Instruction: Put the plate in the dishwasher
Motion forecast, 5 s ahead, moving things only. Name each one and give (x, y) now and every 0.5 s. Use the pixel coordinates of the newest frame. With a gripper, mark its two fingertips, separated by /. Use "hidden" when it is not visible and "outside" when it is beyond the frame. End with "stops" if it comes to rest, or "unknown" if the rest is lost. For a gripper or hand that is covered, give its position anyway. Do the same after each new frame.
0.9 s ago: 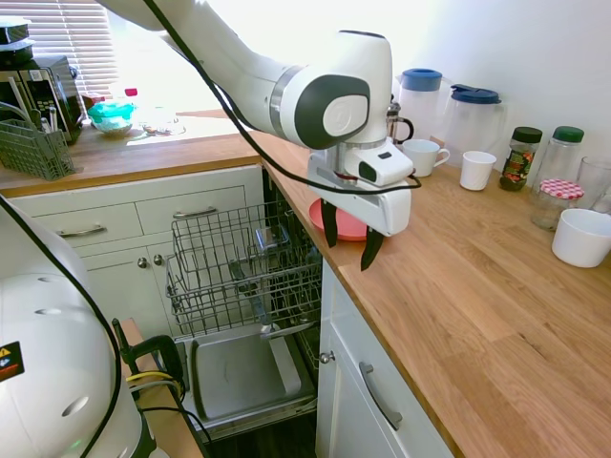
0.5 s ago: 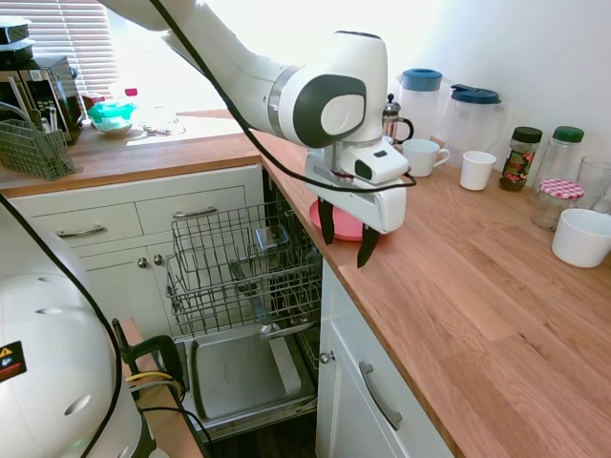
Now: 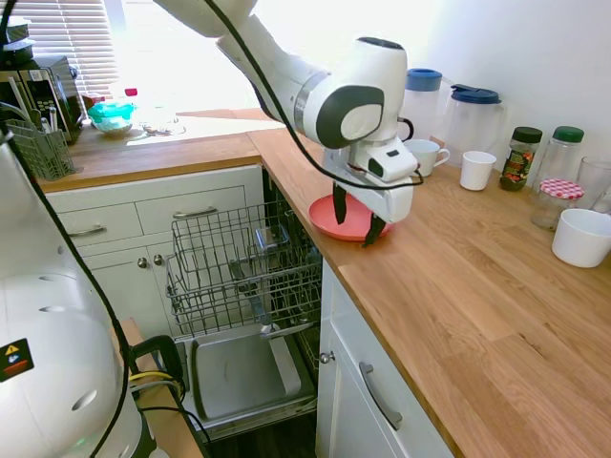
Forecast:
red plate: (350, 217) (350, 217) (350, 217) (349, 216) (327, 199) (303, 182) (280, 164) (261, 176) (242, 187) (224, 198) (226, 212)
gripper: (234, 198)/(207, 183) (240, 204)/(216, 184) (238, 205)/(218, 187) (234, 203)/(224, 193) (231, 196)/(228, 194) (209, 165)/(209, 165) (158, 126)/(158, 126) (113, 122)/(113, 122) (95, 135)/(95, 135) (75, 148)/(75, 148) (78, 163)/(78, 163)

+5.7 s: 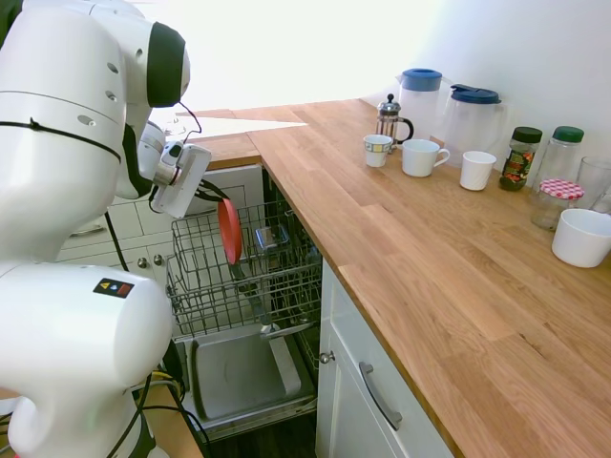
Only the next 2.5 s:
red plate: (229, 231) (230, 239) (230, 246) (230, 247) (223, 249) (222, 249)
gripper: (78, 187)/(78, 187) (78, 200)/(78, 200) (78, 207)/(78, 207) (79, 197)/(75, 206) (98, 137)/(82, 157) (156, 110)/(130, 125)

